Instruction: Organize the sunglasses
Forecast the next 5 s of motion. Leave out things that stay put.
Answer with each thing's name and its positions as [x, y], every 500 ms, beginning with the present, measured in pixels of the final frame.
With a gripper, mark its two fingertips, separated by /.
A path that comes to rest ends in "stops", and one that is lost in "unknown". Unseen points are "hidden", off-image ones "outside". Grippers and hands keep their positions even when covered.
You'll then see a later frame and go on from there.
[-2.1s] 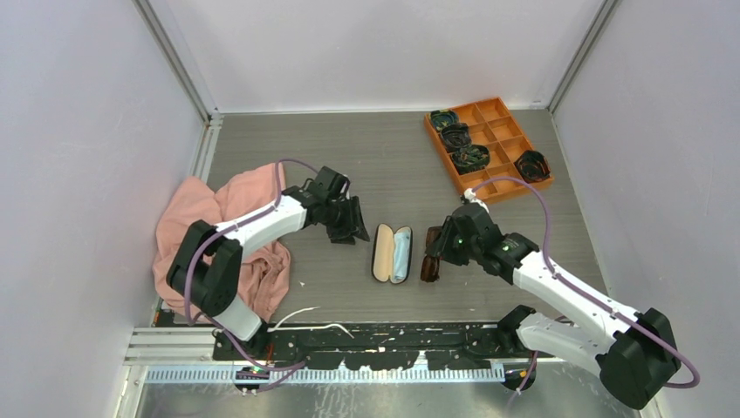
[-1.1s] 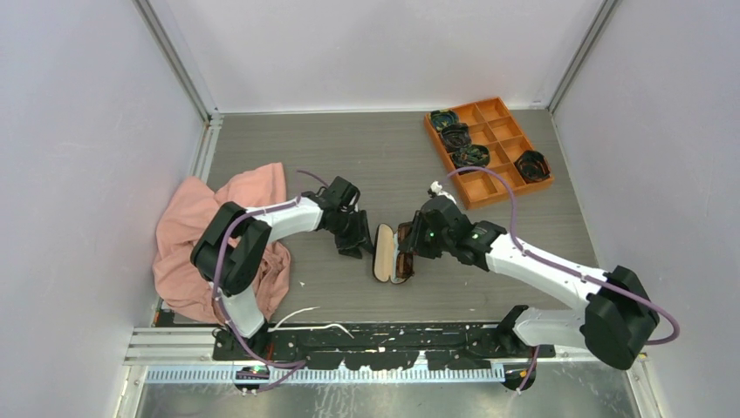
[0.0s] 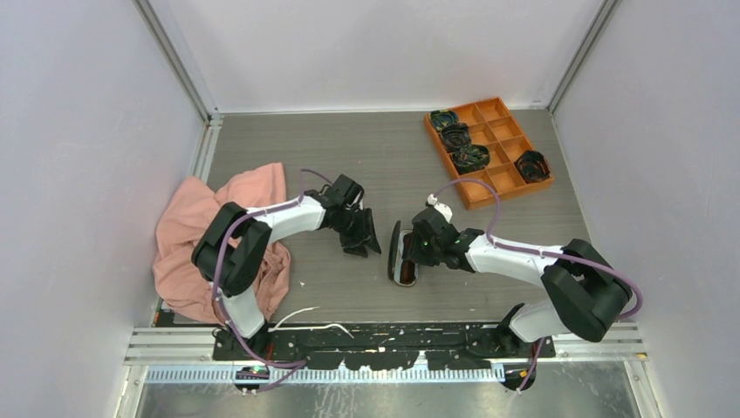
robot's left gripper: [369, 255]/[380, 252] [378, 261]/[390, 258] [378, 262]/[390, 259] [380, 262]/[392, 259] [383, 261]/[395, 258] stops
robot's right gripper: [405, 256]/[411, 258] [404, 255]/[411, 257] [402, 255]/[409, 257] [402, 256]/[415, 259] [417, 254]/[424, 255] [425, 259]/[427, 259] [422, 257]/[423, 257] [420, 249]/[428, 251] [416, 254]/[422, 255] stops

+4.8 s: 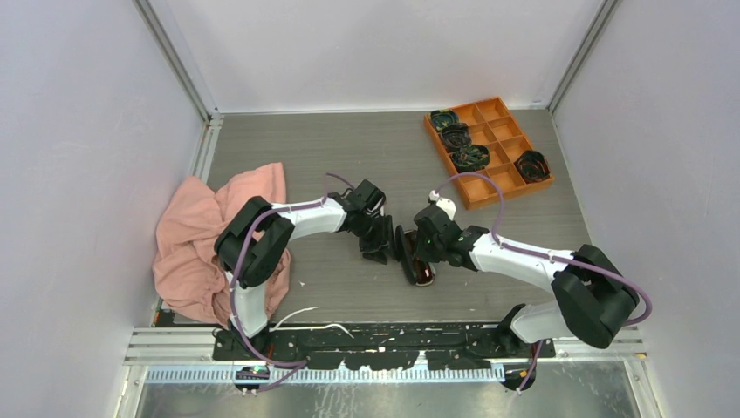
robot's right gripper: [412, 252]/[418, 253] [412, 252]/[419, 253] [410, 253]/[415, 254] [412, 254]/[417, 255] [419, 252]/[429, 253] [427, 260]/[433, 261] [428, 260]/[429, 260] [424, 258]/[425, 258] [422, 263]/[428, 264] [433, 253]/[442, 255] [448, 258]/[455, 259]

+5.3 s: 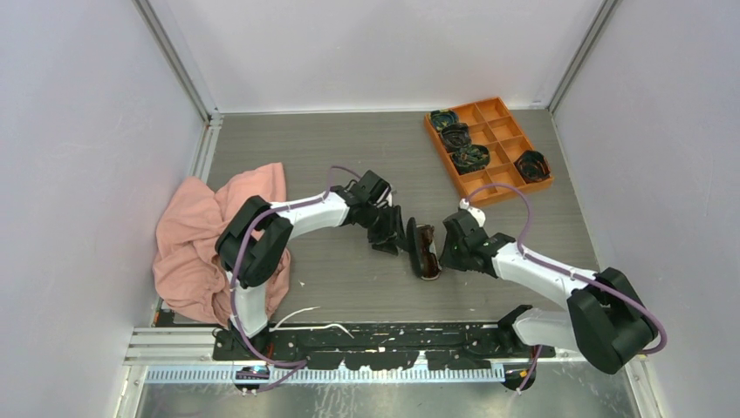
black glasses case: [423, 248] [424, 245] [423, 246] [421, 248] [421, 248] [420, 248] [417, 246] [402, 240] [376, 233] stops
robot's left gripper: [399, 254]/[409, 251] [406, 248]/[416, 245] [410, 255]/[421, 253] [408, 252]/[420, 249] [398, 247]/[423, 245] [407, 253]/[436, 259] [407, 256]/[428, 261] [389, 247]/[410, 251] [364, 243]/[387, 245] [356, 230]/[384, 232] [314, 240]/[340, 241]
robot's right gripper: [440, 261]/[446, 262] [435, 258]/[439, 259] [433, 257]/[437, 258] [440, 248]/[454, 252] [453, 245]/[474, 253] [457, 248]/[479, 256] [459, 248]/[480, 257] [459, 247]/[481, 255] [460, 247]/[482, 256] [464, 238]/[492, 250] [464, 240]/[492, 253]

